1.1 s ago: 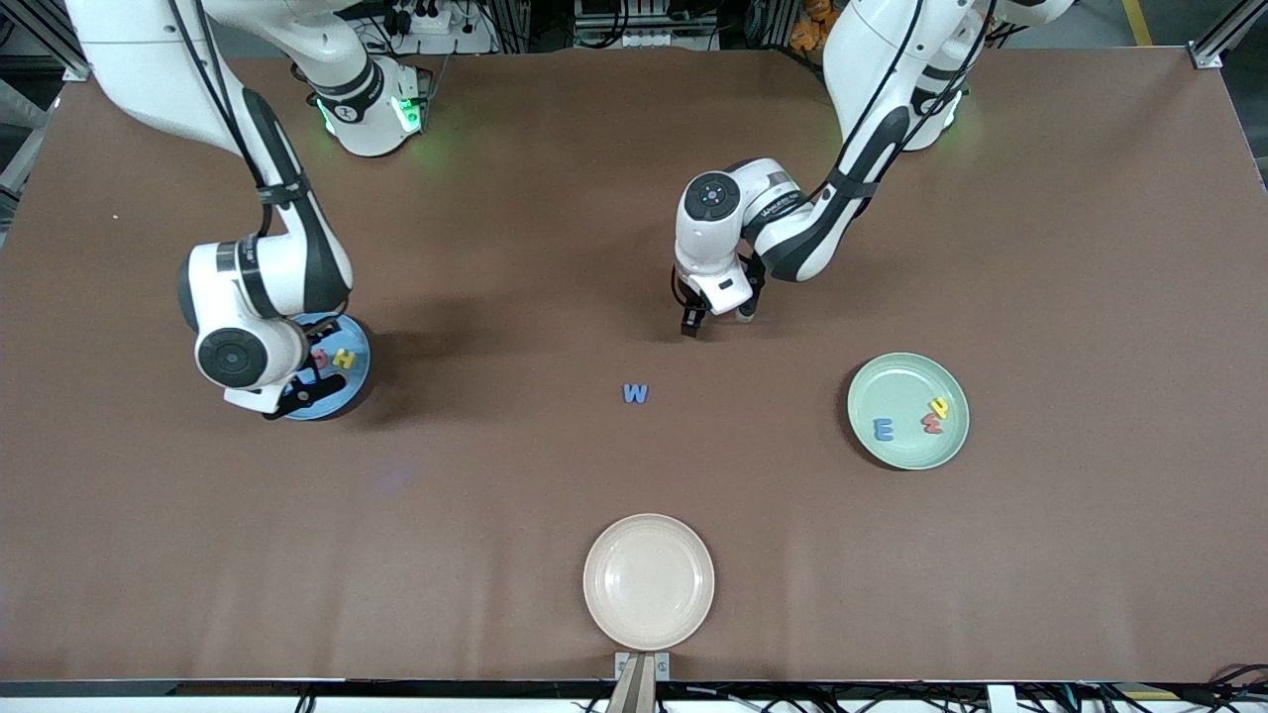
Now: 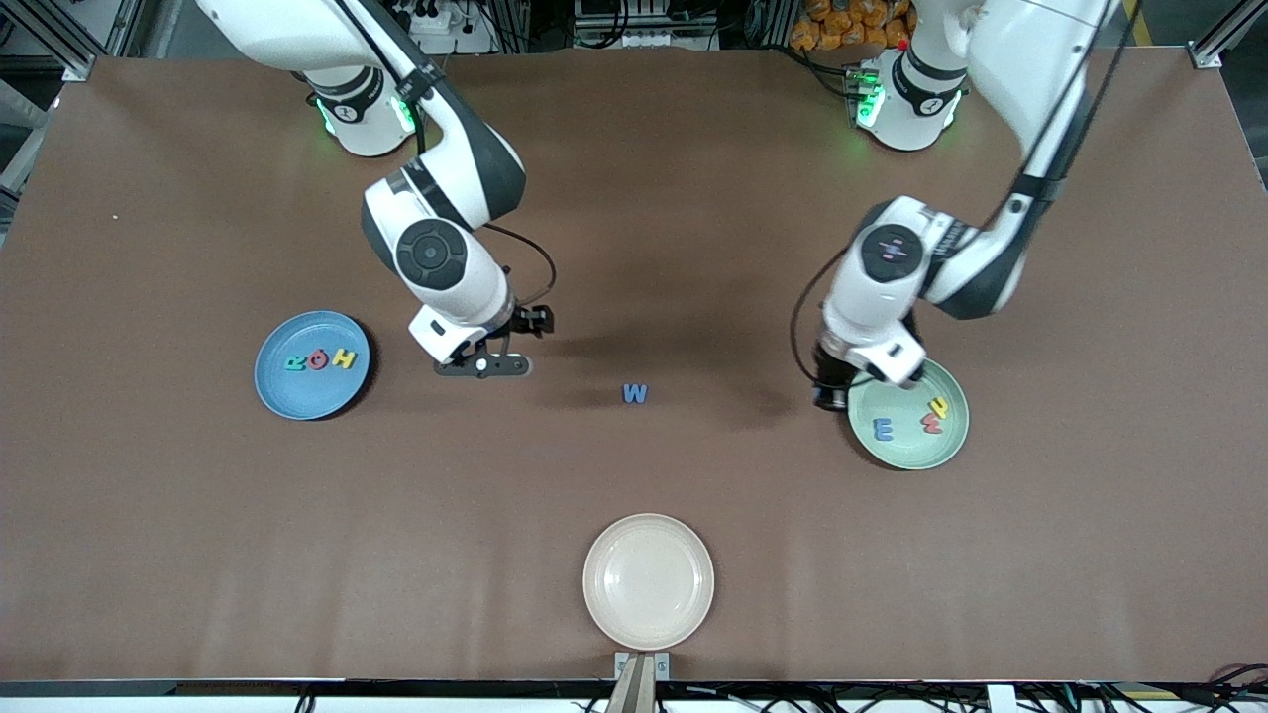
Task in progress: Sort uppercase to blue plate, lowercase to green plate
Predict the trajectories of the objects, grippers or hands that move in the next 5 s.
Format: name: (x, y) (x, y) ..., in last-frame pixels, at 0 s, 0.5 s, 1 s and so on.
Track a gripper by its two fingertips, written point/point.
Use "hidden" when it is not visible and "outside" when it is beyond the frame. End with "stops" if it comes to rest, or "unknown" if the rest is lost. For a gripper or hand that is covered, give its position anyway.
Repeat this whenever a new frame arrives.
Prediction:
robot's left gripper: (821, 404)/(819, 389) (929, 432)/(926, 416) (920, 443)/(912, 394) (930, 450)/(934, 399) (973, 458)/(999, 410) (970, 434)/(1013, 395) (956, 368)/(1014, 343) (1013, 338)/(1082, 321) (1040, 309)/(1120, 302) (1039, 288)/(1122, 283) (1055, 286)/(1139, 283)
robot's right gripper: (488, 333)/(537, 332) (555, 361)/(601, 365) (584, 391)/(629, 394) (601, 394)/(645, 395) (612, 397)/(653, 400) (622, 401)/(642, 403) (620, 404)/(640, 406) (606, 406)/(627, 408) (558, 392)/(580, 391) (468, 383)/(491, 379) (379, 356)/(401, 350)

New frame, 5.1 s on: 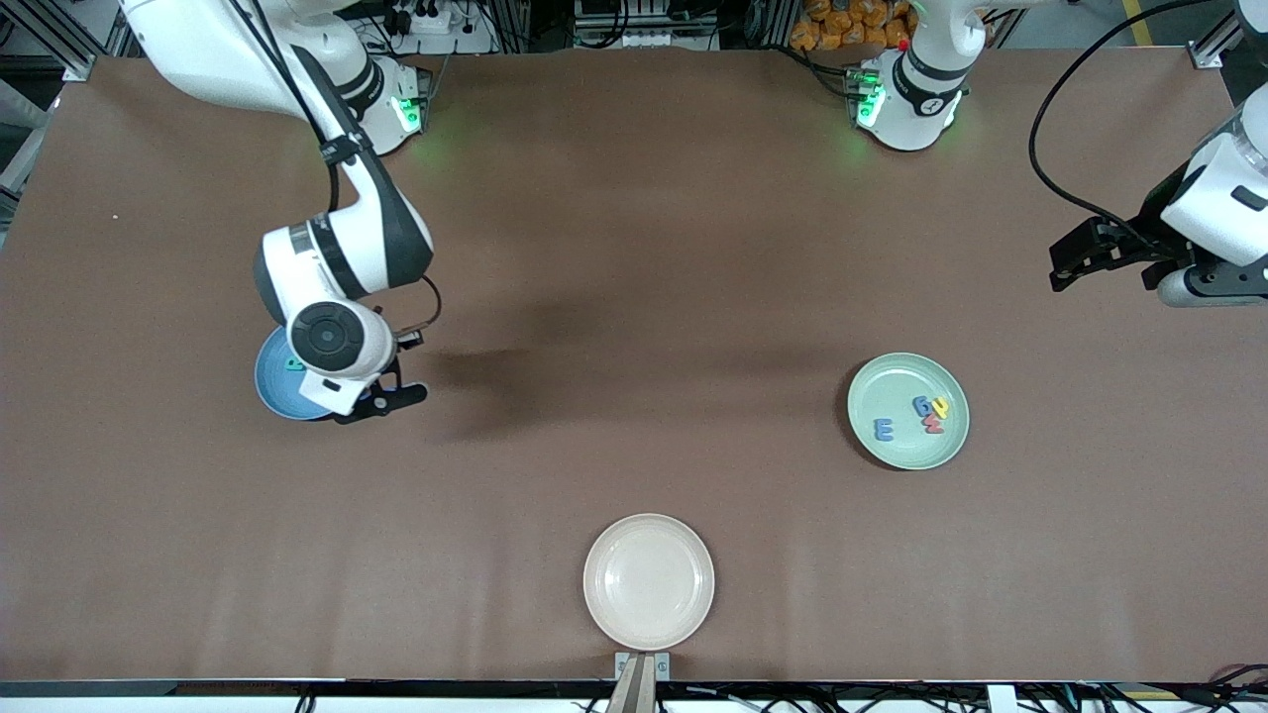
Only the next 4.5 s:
robot's right gripper: (370, 353)/(392, 346) (310, 350)/(331, 342) (296, 350)/(316, 341) (274, 347)/(302, 335) (262, 349)/(312, 330) (236, 323)/(295, 306) (163, 287)/(237, 273) (79, 306)/(165, 296) (25, 307)/(117, 301) (27, 306)/(110, 300)

